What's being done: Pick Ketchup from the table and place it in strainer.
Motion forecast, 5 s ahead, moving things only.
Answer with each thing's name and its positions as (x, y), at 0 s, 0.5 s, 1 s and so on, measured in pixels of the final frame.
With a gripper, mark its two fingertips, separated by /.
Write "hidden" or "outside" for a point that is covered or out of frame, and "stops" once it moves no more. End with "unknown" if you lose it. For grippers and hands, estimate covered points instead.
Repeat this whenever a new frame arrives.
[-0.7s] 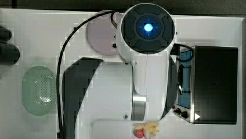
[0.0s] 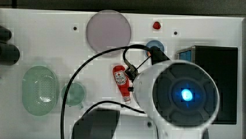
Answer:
red ketchup bottle: (122, 83) (122, 83) (122, 83) hidden hidden hidden hidden (110, 70) (72, 74) (44, 82) hidden
robot gripper: (138, 86)/(163, 70) (124, 69)/(150, 66) (117, 73)/(140, 67) (115, 78)/(135, 72) (113, 83)/(131, 78) (116, 84)/(128, 81) (115, 80)/(128, 77) (103, 72)/(118, 68) (65, 76)/(80, 71) (37, 84)/(51, 81) (37, 86)/(50, 86)

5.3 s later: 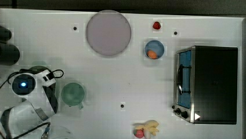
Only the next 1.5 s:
robot gripper: (37, 87)/(50, 89) (29, 86)/(51, 89) (26, 81)/(54, 85) (75, 69)/(108, 72)

